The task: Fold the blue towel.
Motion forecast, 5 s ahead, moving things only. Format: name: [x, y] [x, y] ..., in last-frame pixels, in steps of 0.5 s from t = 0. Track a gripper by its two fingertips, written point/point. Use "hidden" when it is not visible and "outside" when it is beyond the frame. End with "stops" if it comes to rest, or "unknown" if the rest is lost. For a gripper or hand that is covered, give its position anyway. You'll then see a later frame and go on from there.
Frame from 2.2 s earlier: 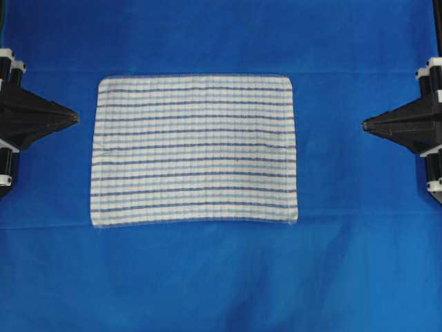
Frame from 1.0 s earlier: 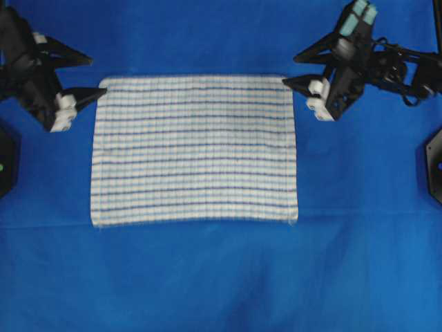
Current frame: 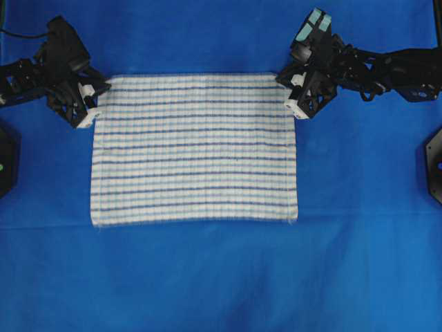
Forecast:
blue-striped white towel: [194, 149] [194, 147] [194, 151] [194, 166] [193, 183] stops
robot's left gripper: [106, 84]/[109, 89] [110, 80]/[112, 83] [106, 83]/[107, 86] [92, 132]/[93, 136] [85, 179]/[85, 183] [92, 189]/[92, 193] [97, 172]/[96, 211] [98, 139]/[103, 175] [99, 134]/[107, 168] [104, 149]/[106, 157] [102, 153]/[103, 156]
robot's right gripper: [278, 83]/[284, 73] [277, 81]/[284, 71] [274, 84]/[280, 72] [284, 129]/[288, 116] [288, 178]/[290, 163] [288, 187]/[290, 173] [286, 201]/[290, 164] [285, 163]/[295, 130] [281, 165]/[291, 133] [282, 160]/[289, 138] [283, 155]/[287, 143]

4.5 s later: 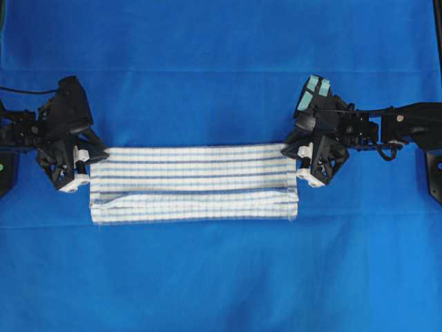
blue-striped white towel: [194, 183] [194, 181] [196, 171] [201, 149] [206, 128] [222, 127] [238, 126] [265, 129] [283, 132] [266, 143] [253, 150]
robot's left gripper: [104, 149]/[106, 157] [102, 153]/[103, 156] [105, 140]/[105, 144] [87, 129]/[87, 134] [93, 148]/[93, 152] [149, 194]/[149, 198] [230, 224]/[230, 229] [256, 229]/[256, 234] [302, 237]/[302, 242] [242, 235]/[242, 239] [228, 240]/[228, 244]
robot's right gripper: [282, 160]/[289, 138] [283, 155]/[287, 143] [286, 141]/[291, 127] [307, 124]/[310, 109] [303, 98]/[309, 85] [280, 38]/[289, 26] [253, 18]/[260, 5] [261, 21]/[269, 8] [295, 29]/[303, 17] [254, 39]/[261, 28] [237, 47]/[243, 34]

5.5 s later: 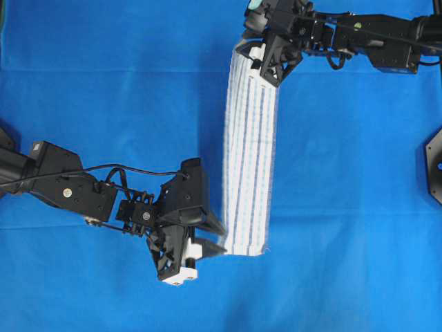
blue-striped white towel: [249, 151] [235, 155] [234, 154] [233, 154] [233, 154] [233, 154] [233, 154] [234, 151] [234, 145] [234, 138] [233, 133]
robot's left gripper: [223, 235]/[224, 251] [214, 214]/[214, 256] [198, 137]/[198, 181] [150, 96]/[154, 140] [148, 96]/[151, 140] [182, 59]/[192, 101] [211, 43]/[225, 81] [215, 48]/[226, 73] [222, 64]/[223, 68] [220, 52]/[221, 55] [220, 51]/[221, 54]
robot's right gripper: [234, 56]/[247, 28] [247, 63]/[260, 33] [281, 109]/[289, 73] [325, 134]/[329, 97] [325, 138]/[329, 101] [303, 96]/[317, 59] [272, 76]/[289, 45] [268, 76]/[283, 49] [270, 67]/[276, 56] [268, 51]/[275, 40] [267, 50]/[273, 38]

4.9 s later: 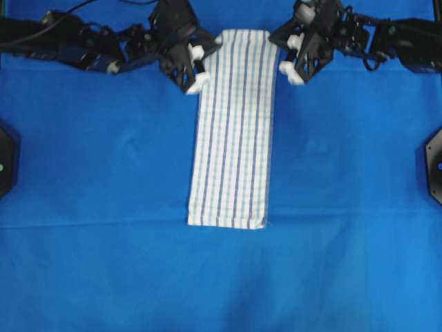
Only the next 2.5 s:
blue-striped white towel: [233, 129] [232, 152] [230, 171] [230, 177] stops
robot's left gripper: [221, 44]/[222, 48] [213, 96]/[215, 100] [204, 165]/[204, 169] [202, 192]/[203, 196] [202, 186]/[202, 207] [195, 203]/[193, 228]
robot's right gripper: [268, 44]/[275, 33] [267, 95]/[271, 81] [270, 166]/[271, 151] [268, 191]/[268, 177] [261, 197]/[262, 182] [260, 231]/[258, 195]

